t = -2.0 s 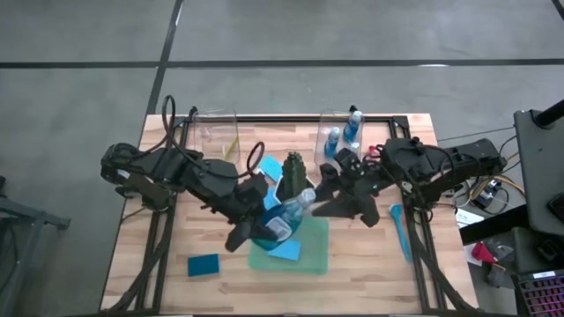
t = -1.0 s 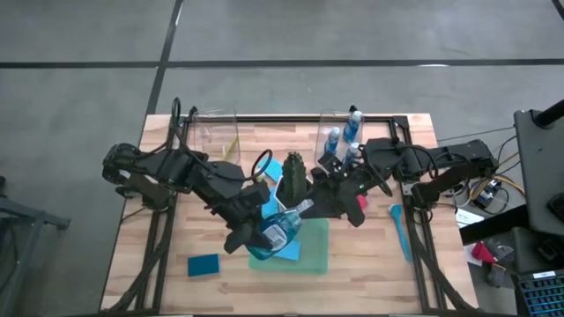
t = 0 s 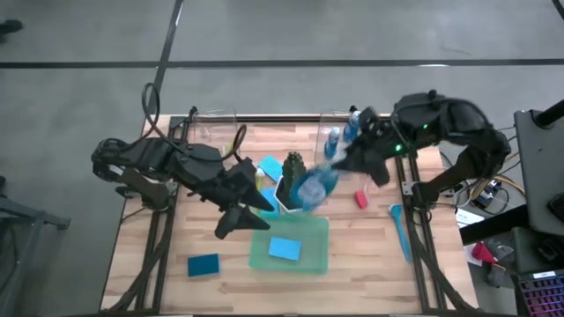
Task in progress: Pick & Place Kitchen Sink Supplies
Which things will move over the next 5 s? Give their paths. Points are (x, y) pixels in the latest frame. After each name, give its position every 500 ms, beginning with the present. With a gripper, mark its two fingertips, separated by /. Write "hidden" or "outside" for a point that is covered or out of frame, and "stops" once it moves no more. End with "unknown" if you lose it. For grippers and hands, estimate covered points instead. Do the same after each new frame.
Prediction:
blue dish soap bottle: (316, 186) (339, 137) (335, 144) (334, 149) (333, 153) stops
robot's left gripper: (272, 210)/(270, 226) (275, 199)/(271, 215) stops
robot's right gripper: (332, 167)/(332, 162) (350, 123)/(355, 119) (336, 133)/(342, 128) (330, 140)/(336, 135) (326, 145)/(331, 141) (327, 152)/(333, 147) (330, 147)/(340, 140) (342, 168)/(351, 162) (355, 199)/(366, 193) (359, 204)/(373, 198) (357, 199)/(372, 194)

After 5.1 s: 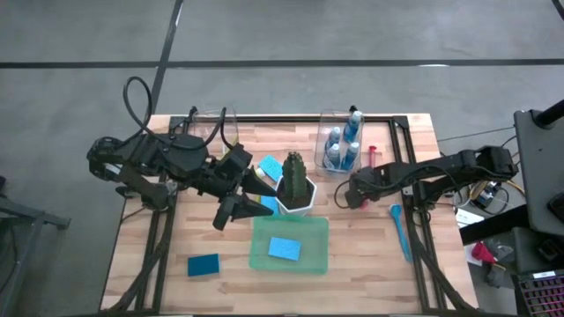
pink bottle brush: (368, 178) (365, 180) (362, 193) (370, 185) (371, 154) (364, 94) (302, 114) (276, 122) (277, 117) (275, 116) (254, 98)
blue dish soap bottle: (350, 157) (350, 157) (340, 160) (338, 161) (338, 161) (338, 161) hidden (338, 161) stops
robot's left gripper: (276, 195)/(273, 211) (276, 194)/(273, 211) (276, 194)/(273, 211) (276, 194)/(273, 211) (278, 187)/(276, 204) (283, 146)/(287, 163) (284, 105)/(289, 116) (285, 107)/(290, 117) (280, 109)/(283, 115) (279, 110)/(280, 113) (258, 96)/(259, 97)
robot's right gripper: (356, 200)/(370, 195) (358, 204)/(367, 201) (357, 221)/(364, 218) (371, 209)/(378, 207) (363, 182)/(369, 180) (349, 143)/(347, 136) (298, 162)/(298, 153) (278, 171)/(277, 161) (281, 167)/(280, 156) (291, 169)/(291, 154) (316, 172)/(317, 153)

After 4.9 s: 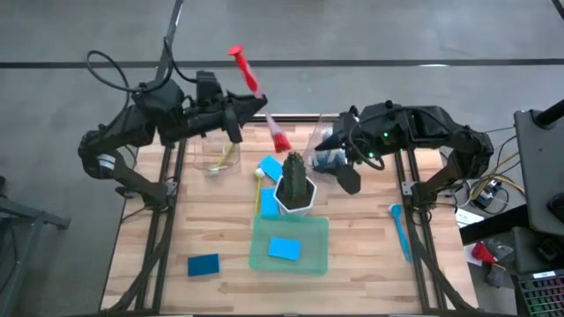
pink bottle brush: (261, 100) (227, 92) (224, 102) (222, 112) (220, 129) (218, 138) (220, 141) stops
robot's left gripper: (264, 97)/(266, 98) (227, 90)/(230, 90) (216, 97)/(218, 97) (219, 107)/(221, 108) (213, 127)/(215, 128) (212, 136)/(214, 137) (215, 139)/(217, 140) (215, 140)/(223, 143) (215, 125)/(226, 127) (222, 111)/(232, 110) (237, 108)/(244, 107)
robot's right gripper: (314, 171)/(315, 153) (329, 173)/(328, 154) (335, 171)/(333, 153) (332, 168)/(333, 151) (329, 169)/(331, 153) (329, 169)/(330, 153) (329, 169)/(330, 153) (328, 167)/(330, 152) (329, 164)/(333, 149) (347, 171)/(354, 159) (356, 198)/(364, 187)

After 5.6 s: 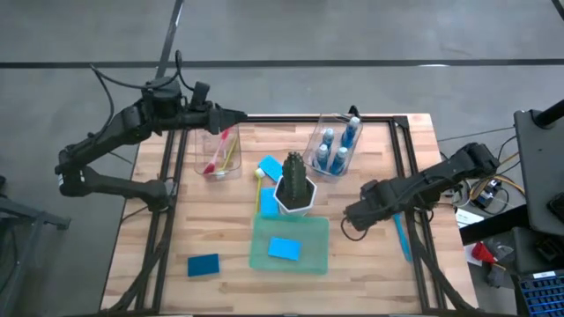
blue dish brush: (400, 232) (400, 232) (400, 232) (400, 232) (400, 232) (399, 232) (398, 233) (393, 234) (380, 235) stops
robot's right gripper: (374, 217)/(387, 212) (380, 225)/(393, 222) (386, 222)/(399, 220) (375, 226)/(385, 223) (394, 227)/(397, 223) (400, 226)/(400, 224) (403, 229)/(403, 229) (394, 235)/(394, 235) (380, 232)/(380, 232) (375, 227)/(376, 227) (373, 227)/(383, 227)

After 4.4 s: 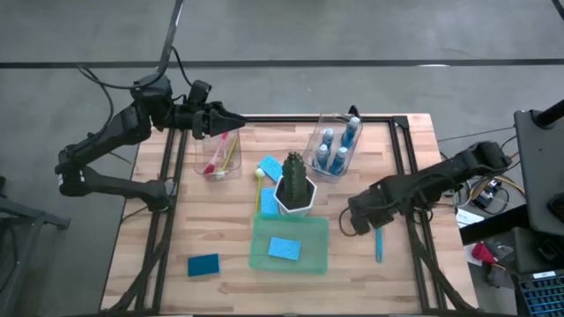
blue dish brush: (379, 232) (379, 232) (376, 232) (373, 231) (349, 225) (328, 188) (314, 138) (293, 117) (277, 110) (272, 110) (266, 103)
robot's left gripper: (247, 120)/(245, 123) (247, 120)/(245, 123) (247, 120)/(245, 123) (247, 120)/(245, 123) (247, 120)/(245, 123) (247, 120)/(245, 123) (248, 121)/(245, 123) (257, 130)/(255, 133) (261, 137)/(259, 141) stops
robot's right gripper: (376, 228)/(377, 228) (373, 226)/(384, 227) (374, 228)/(383, 228) (371, 226)/(373, 226) (346, 220)/(348, 220) (325, 184)/(327, 183) (315, 131)/(316, 130) (293, 109)/(295, 109) (271, 105)/(272, 105) stops

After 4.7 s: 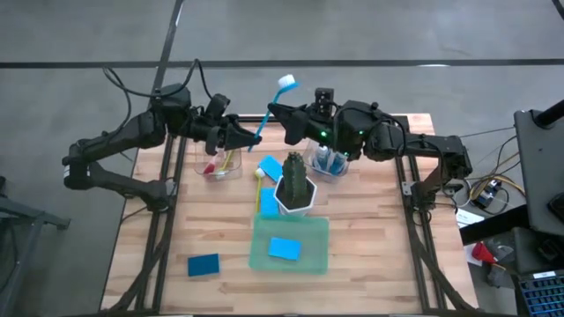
blue dish brush: (271, 111) (263, 98) (254, 85) (235, 92) (217, 110) (218, 125) (224, 139) (228, 149) stops
robot's left gripper: (260, 138)/(259, 140) (259, 138)/(258, 140) (252, 118)/(251, 120) (230, 110)/(232, 111) (206, 126)/(211, 126) (215, 151)/(219, 151) (220, 159)/(224, 158) (222, 161)/(230, 159) (238, 168)/(245, 171) (243, 176)/(250, 177) (246, 182)/(254, 183)
robot's right gripper: (269, 105)/(271, 105) (268, 106)/(272, 105) (276, 99)/(280, 91) (291, 98)/(296, 86) (325, 92)/(330, 77) (339, 95)/(343, 81) (339, 99)/(343, 85) stops

